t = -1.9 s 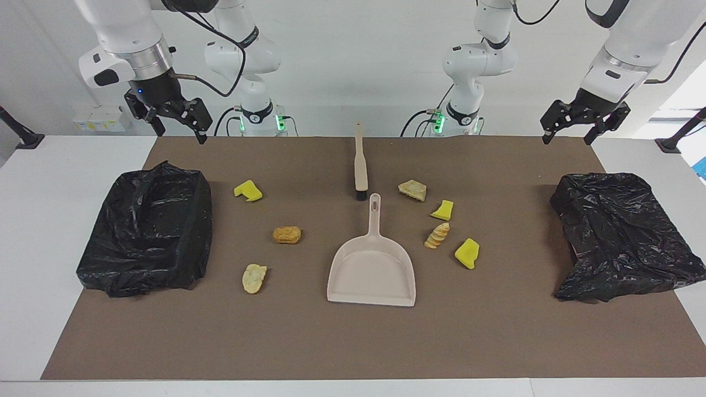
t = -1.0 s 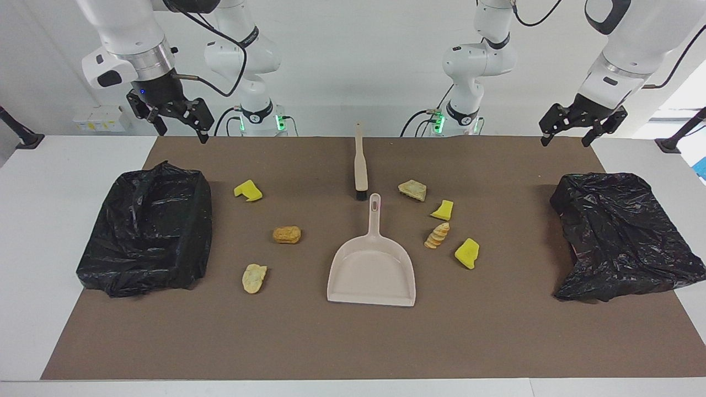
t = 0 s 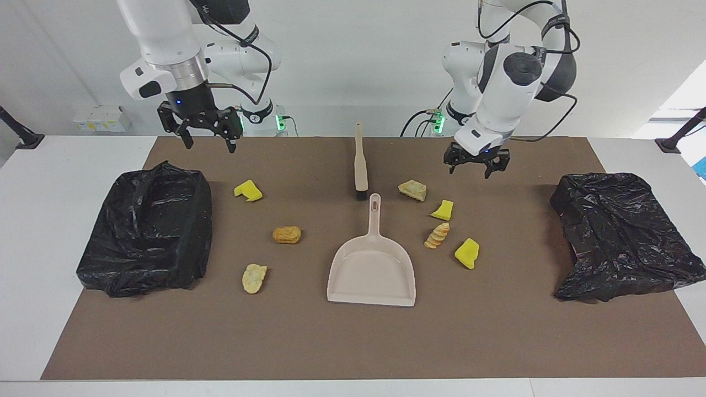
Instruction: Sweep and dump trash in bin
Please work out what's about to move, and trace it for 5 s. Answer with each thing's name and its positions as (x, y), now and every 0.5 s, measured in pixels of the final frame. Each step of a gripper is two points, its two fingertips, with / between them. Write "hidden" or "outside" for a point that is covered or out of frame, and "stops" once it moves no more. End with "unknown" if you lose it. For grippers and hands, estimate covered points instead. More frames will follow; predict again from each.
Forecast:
beige dustpan: (372, 266) (372, 266) (372, 266) (372, 266) (372, 266) (372, 266) (375, 267) (385, 271) (386, 267) (375, 258) (364, 246)
beige hand brush with black bristles: (361, 167) (361, 167) hidden hidden hidden hidden hidden (426, 179) (454, 187) (478, 204) (472, 217)
pale bread wedge: (413, 190) (413, 190) (413, 190) (413, 190) (413, 190) (413, 190) (417, 190) (432, 192) stops
robot's left gripper: (452, 172)/(485, 176) (390, 164)/(419, 168) (353, 148)/(379, 152) (345, 140)/(369, 143) (353, 147)/(360, 147) (362, 147)/(369, 148) (382, 152)/(390, 152) (414, 155)/(422, 155) (441, 157)/(449, 157) (470, 175)/(478, 175) (459, 197)/(466, 196)
robot's right gripper: (193, 147)/(232, 151) (273, 182)/(310, 186) (329, 209)/(363, 212) (357, 220)/(388, 220) (360, 221)/(390, 220) (364, 221)/(386, 221) (369, 223)/(379, 223) (363, 227)/(374, 225) (349, 229)/(358, 224) (328, 241)/(333, 233) (319, 237)/(321, 228)

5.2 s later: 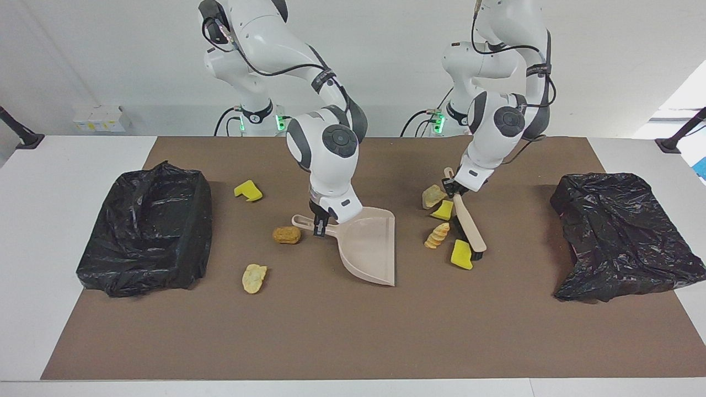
beige dustpan: (362, 243) (358, 233) (358, 231) (359, 230) (359, 230) (360, 230) (360, 230) (360, 230) (360, 230) (356, 232) (329, 229)
beige hand brush with black bristles: (467, 219) (438, 216) (403, 209) (396, 197) (427, 178) (435, 171) (414, 185) (390, 194) (388, 197) (404, 188) (393, 178)
pale bread wedge: (434, 196) (432, 195) (431, 193) (431, 193) (431, 193) (427, 196) (410, 208) (381, 223) (373, 228) (371, 230) (346, 227)
small yellow sponge piece: (442, 210) (427, 208) (414, 206) (411, 206) (411, 206) (409, 209) (398, 222) (381, 240) (374, 248) (369, 252) (341, 249)
striped croissant: (438, 235) (419, 231) (381, 222) (359, 217) (360, 217) (360, 217) (360, 217) (359, 216) (360, 215) (356, 217) (332, 212)
large yellow sponge piece: (461, 255) (428, 251) (387, 241) (365, 235) (366, 235) (367, 235) (366, 235) (356, 237) (353, 238) (349, 241) (320, 238)
robot's left gripper: (450, 197)/(458, 196) (427, 195)/(435, 194) (380, 181)/(387, 182) (376, 179)/(383, 177) (406, 157)/(412, 153) (416, 152)/(421, 147) (391, 172)/(397, 169) (369, 178)/(376, 177) (375, 175)/(382, 174) (397, 160)/(405, 160) (379, 153)/(386, 152)
robot's right gripper: (317, 235)/(319, 226) (316, 227)/(316, 218) (316, 226)/(316, 217) (317, 225)/(317, 216) (317, 225)/(318, 216) (318, 225)/(318, 216) (318, 226)/(319, 217) (318, 226)/(319, 217) (318, 226)/(319, 217) (318, 227)/(319, 219) (283, 223)/(286, 213)

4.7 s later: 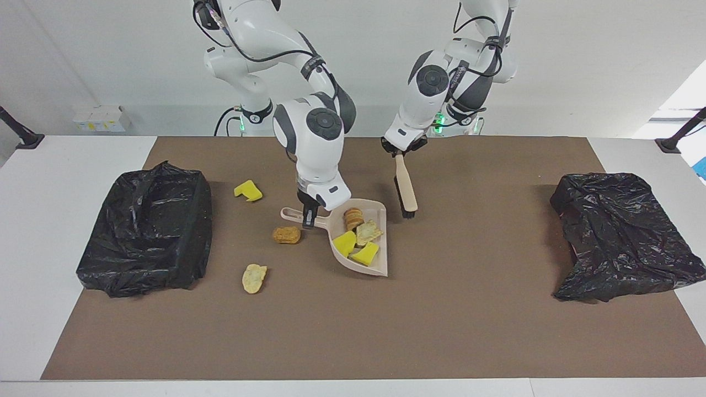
beige dustpan: (352, 234) (311, 225) (244, 214) (177, 203) (128, 198) (126, 195) (123, 190) (107, 173) (120, 171) (181, 205) (237, 252)
beige hand brush with black bristles: (405, 182) (383, 174) stops
pale bread wedge: (368, 232) (328, 223) (259, 212) (192, 202) (144, 196) (158, 197) (174, 201) stops
small yellow sponge piece: (365, 254) (322, 246) (252, 235) (182, 225) (132, 218) (147, 217) (168, 222) stops
striped croissant: (353, 218) (316, 207) (251, 197) (188, 187) (140, 183) (149, 183) (171, 187) stops
large yellow sponge piece: (345, 243) (299, 234) (228, 225) (158, 216) (108, 207) (123, 203) (144, 203) (150, 205) (148, 213) stops
robot's left gripper: (393, 156)/(401, 155) (372, 153)/(379, 152) (376, 163)/(400, 159) (414, 182)/(441, 176) (470, 187)/(499, 182) (513, 173)/(547, 173) (527, 164)/(564, 165) (528, 159)/(565, 160) (528, 153)/(565, 155) stops
robot's right gripper: (307, 228)/(308, 219) (260, 215)/(263, 206) (198, 206)/(203, 196) (113, 192)/(119, 182) (60, 182)/(67, 174) (68, 175)/(74, 167) (73, 164)/(77, 154) (55, 140)/(60, 130) (66, 129)/(73, 120) (134, 162)/(144, 155) (204, 202)/(216, 198)

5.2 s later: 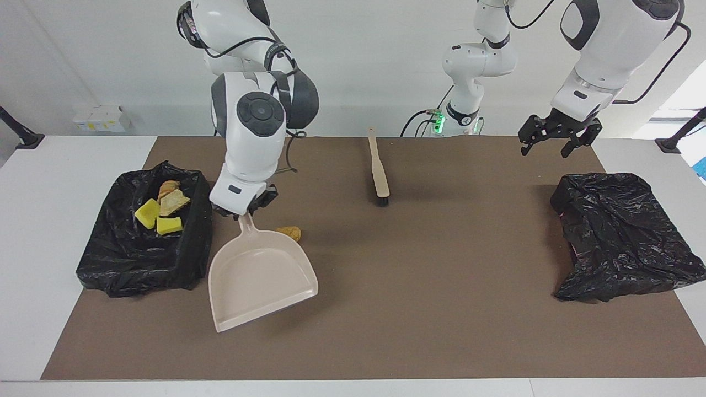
beige dustpan: (260, 275) (329, 282) (372, 283) (387, 279) stops
robot's left gripper: (526, 153)/(564, 154) (526, 153)/(564, 154) (528, 153)/(565, 154) (528, 153)/(565, 154) (528, 153)/(565, 154) (528, 153)/(565, 154) (528, 153)/(565, 154) (528, 153)/(565, 154) (528, 153)/(565, 154) (511, 157)/(550, 160) (481, 178)/(519, 184)
robot's right gripper: (238, 217)/(250, 215) (331, 235)/(342, 235) (373, 234)/(383, 234) (381, 231)/(392, 231) (372, 230)/(396, 229) (366, 208)/(400, 206) (354, 147)/(386, 145) (355, 150)/(382, 148) (362, 143)/(388, 141) (365, 144)/(383, 142) (368, 144)/(376, 144)

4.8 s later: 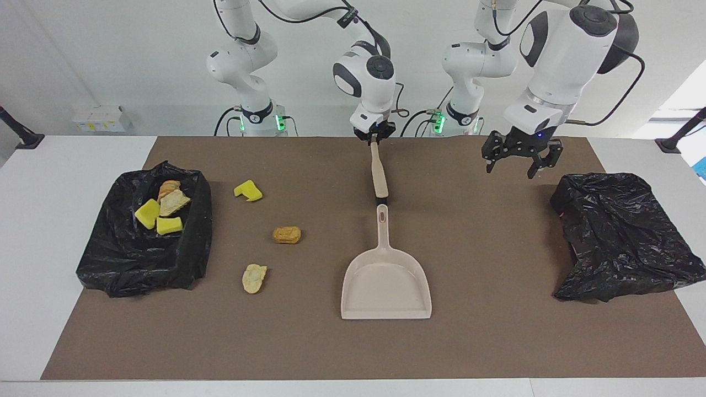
beige dustpan: (386, 278) (386, 278) (386, 278) (386, 278) (383, 279) (383, 275) (383, 259) (378, 247) (365, 235) (358, 230) (357, 227)
beige hand brush with black bristles: (378, 171) (344, 170) (279, 161) (238, 161) (239, 165) (252, 176) (275, 201) (290, 212) (313, 204) (332, 200) (323, 218)
notched yellow sponge piece: (248, 191) (248, 191) (248, 191) (248, 191) (248, 191) (261, 195) (284, 215) (300, 226) (327, 224) (347, 219) (359, 222)
brown bread nugget: (287, 235) (287, 235) (287, 235) (287, 235) (287, 235) (287, 235) (287, 236) (294, 241) (310, 244) (317, 242) (319, 241)
robot's left gripper: (491, 171)/(530, 176) (452, 193)/(488, 199) (394, 218)/(427, 222) (372, 224)/(403, 227) (373, 231)/(392, 233) (385, 230)/(396, 232) (406, 210)/(415, 215) (413, 212)/(419, 220) (403, 209)/(407, 217) (398, 207)/(401, 215) (398, 205)/(401, 212)
robot's right gripper: (370, 144)/(377, 144) (349, 143)/(356, 143) (292, 132)/(299, 135) (260, 133)/(266, 137) (257, 133)/(263, 138) (274, 148)/(280, 151) (292, 173)/(298, 176) (306, 182)/(313, 186) (328, 173)/(335, 176) (341, 168)/(348, 169) (325, 186)/(333, 186)

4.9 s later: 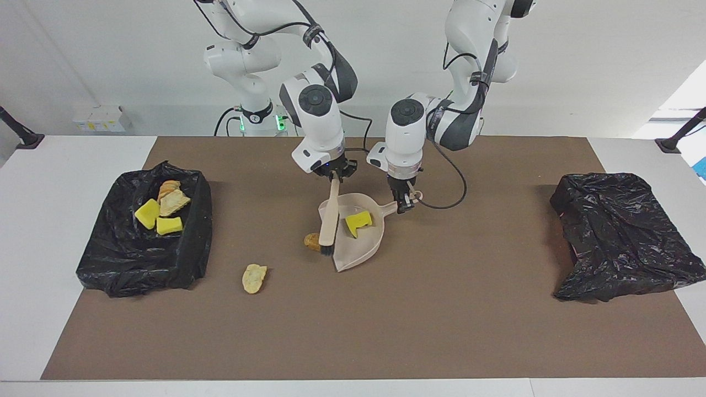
beige dustpan: (357, 227) (358, 225) (359, 223) (358, 222) (357, 222) (357, 223) (362, 227) (375, 232) (411, 234) (462, 227) (516, 214)
beige hand brush with black bristles: (330, 214) (276, 243) (236, 266) (266, 258) (321, 232) (335, 220) (330, 199) (333, 182) (346, 173) (358, 170) (363, 170)
notched yellow sponge piece: (359, 223) (359, 220) (360, 217) (359, 215) (359, 215) (371, 217) (373, 223) (386, 229) (424, 230) (475, 225) (530, 215)
brown bread nugget: (319, 241) (319, 241) (319, 241) (319, 241) (337, 224) (359, 217) (359, 219) (371, 221) (408, 220) (458, 212) (511, 199)
pale oval bread slice: (254, 278) (254, 278) (245, 277) (270, 267) (327, 235) (350, 228) (347, 230) (358, 232) (395, 233) (445, 225) (500, 210)
robot's left gripper: (397, 205)/(401, 213) (397, 202)/(401, 210) (398, 198)/(402, 206) (396, 196)/(401, 203) (395, 194)/(400, 201) (395, 198)/(400, 205) (399, 205)/(404, 212) (414, 213)/(418, 221) (455, 214)/(460, 223) (508, 206)/(514, 215) (570, 198)/(576, 207)
robot's right gripper: (332, 181)/(340, 181) (274, 213)/(283, 214) (236, 226)/(245, 226) (252, 224)/(261, 223) (305, 200)/(313, 198) (323, 184)/(331, 182) (316, 169)/(324, 166) (328, 145)/(336, 144) (343, 140)/(351, 140) (356, 139)/(363, 139) (355, 141)/(362, 140)

